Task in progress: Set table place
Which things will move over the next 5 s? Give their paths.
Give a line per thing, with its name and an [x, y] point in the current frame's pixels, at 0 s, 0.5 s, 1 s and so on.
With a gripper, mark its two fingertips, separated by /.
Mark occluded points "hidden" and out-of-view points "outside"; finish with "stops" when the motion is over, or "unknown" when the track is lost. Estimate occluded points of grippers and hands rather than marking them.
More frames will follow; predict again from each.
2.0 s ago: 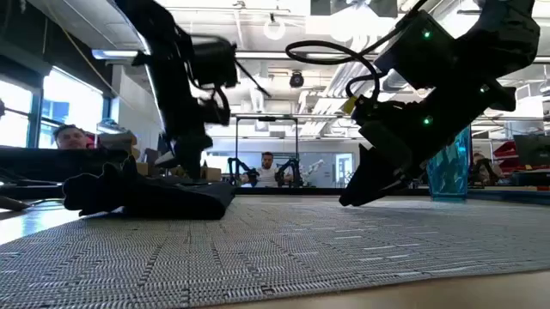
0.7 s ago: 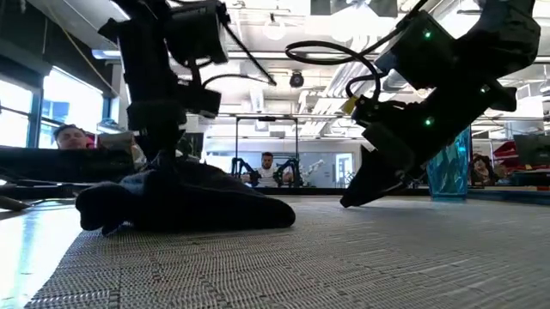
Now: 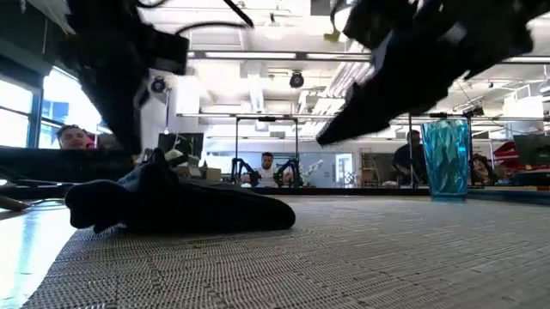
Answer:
dark folded cloth napkin: [177, 204] [177, 204] [179, 204] [182, 203] [185, 202] [190, 200] [203, 194] [216, 185] [228, 169] [244, 165] [255, 179]
gray woven placemat: [309, 252] [309, 252] [312, 252] [316, 252] [319, 252] [323, 252] [329, 252] stops
left gripper: [134, 156]/[140, 154] [106, 181]/[114, 178] [98, 200]/[106, 196] [101, 208]/[110, 203] [103, 210]/[112, 205] [105, 212]/[115, 206] stops
right gripper: [316, 139]/[321, 145] [247, 151]/[256, 160] [222, 159]/[232, 170] [214, 171]/[226, 183] [199, 186]/[213, 199] [192, 195]/[206, 208] [213, 185]/[225, 193] [231, 170]/[242, 175] [251, 141]/[265, 146] [274, 126]/[290, 131] [275, 137]/[300, 146]

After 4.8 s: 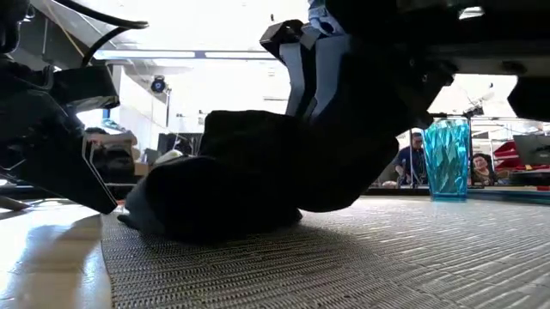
dark folded cloth napkin: [254, 176] [259, 187] [271, 209] [196, 211] [120, 213] [116, 213] [116, 213] [121, 212] [125, 219] [131, 228] [138, 227]
gray woven placemat: [333, 252] [334, 252] [335, 252] [307, 254] [279, 255] [275, 255] [275, 255] [275, 255] [275, 255] [277, 255] [280, 255]
left gripper: [107, 214]/[117, 206] [104, 209]/[114, 201] [88, 184]/[98, 179] [99, 194]/[109, 190] [110, 204]/[120, 201] [118, 199]/[134, 194] [112, 201]/[137, 194] [107, 193]/[138, 184] [168, 175]/[183, 169] [156, 208]/[168, 204] [143, 160]/[152, 156]
right gripper: [280, 137]/[297, 142] [290, 131]/[326, 140] [388, 98]/[443, 91] [418, 168]/[461, 167] [447, 238]/[478, 242] [330, 204]/[351, 208] [187, 187]/[199, 196] [187, 187]/[202, 199] [100, 138]/[112, 153] [55, 221]/[65, 239] [220, 206]/[231, 220]

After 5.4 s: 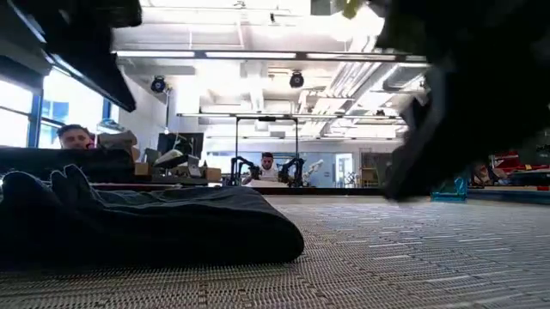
left gripper: [129, 112]/[135, 107] [144, 144]/[155, 146] [140, 176]/[152, 184] [143, 181]/[155, 188] [145, 180]/[157, 186] [146, 175]/[157, 180] [129, 182]/[140, 189] [125, 182]/[137, 189] [131, 179]/[142, 184] [135, 176]/[146, 179] [136, 176]/[147, 179]
right gripper: [384, 191]/[395, 201] [373, 200]/[384, 209] [355, 142]/[362, 150] [355, 147]/[361, 155] stops

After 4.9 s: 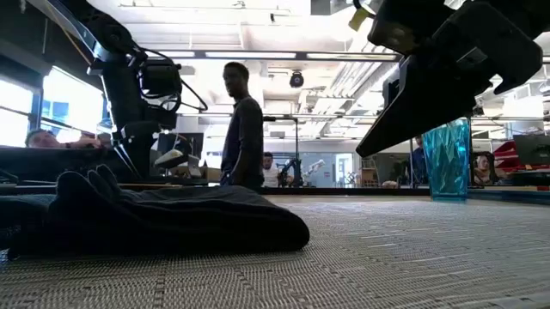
fork with orange handle: [129, 185] [129, 185] [129, 185] [129, 185] [129, 185] [129, 185] [129, 185] [129, 185] [129, 185] [129, 185] [124, 174]
left gripper: [137, 176]/[147, 179] [135, 178]/[145, 180] [131, 180]/[142, 187] [131, 181]/[142, 188] [131, 182]/[142, 188] [132, 185]/[141, 191] [130, 184]/[141, 191] [128, 183]/[140, 191] [130, 184]/[141, 191] [132, 185]/[141, 191] [134, 169]/[142, 173]

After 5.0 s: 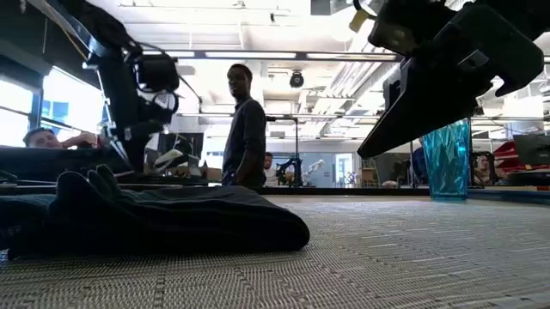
fork with orange handle: [124, 174] [119, 160] [120, 165] [118, 162] [120, 142] [147, 128] [166, 139] [172, 154] [173, 174] [164, 193] [156, 195]
left gripper: [134, 169]/[142, 173] [136, 154]/[143, 158] [137, 161]/[144, 164] [140, 155]/[147, 158] [148, 136]/[156, 134] [179, 122]/[189, 114] [198, 132]/[211, 125] [199, 147]/[212, 142] [196, 167]/[208, 164] [184, 187]/[194, 186] [170, 181]/[180, 179]
right gripper: [357, 152]/[364, 159] [357, 153]/[364, 160] [357, 153]/[364, 160] [358, 153]/[365, 160] [378, 165]/[389, 173] [412, 187]/[431, 196] [429, 195]/[451, 207] [428, 195]/[451, 207] [428, 195]/[451, 207] [428, 195]/[451, 207] [418, 183]/[438, 194]

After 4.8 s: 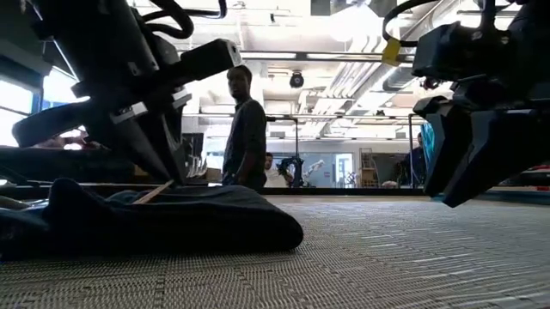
fork with orange handle: [155, 193] [159, 197] [163, 202] [164, 203] [164, 203] [165, 203] [166, 203] [168, 204] [172, 204] [184, 199] [194, 197]
left gripper: [174, 186]/[184, 185] [165, 174]/[175, 172] [157, 161]/[166, 159] [160, 172]/[177, 168] [165, 188]/[193, 182] [170, 199]/[205, 193] [172, 195]/[203, 191] [167, 204]/[201, 203] [172, 205]/[194, 203] [179, 201]/[190, 198] [189, 196]/[199, 194]
right gripper: [428, 195]/[451, 207] [404, 166]/[419, 175] [380, 137]/[387, 143] [379, 142]/[387, 147] [384, 156]/[394, 161] [388, 167]/[399, 172] stops

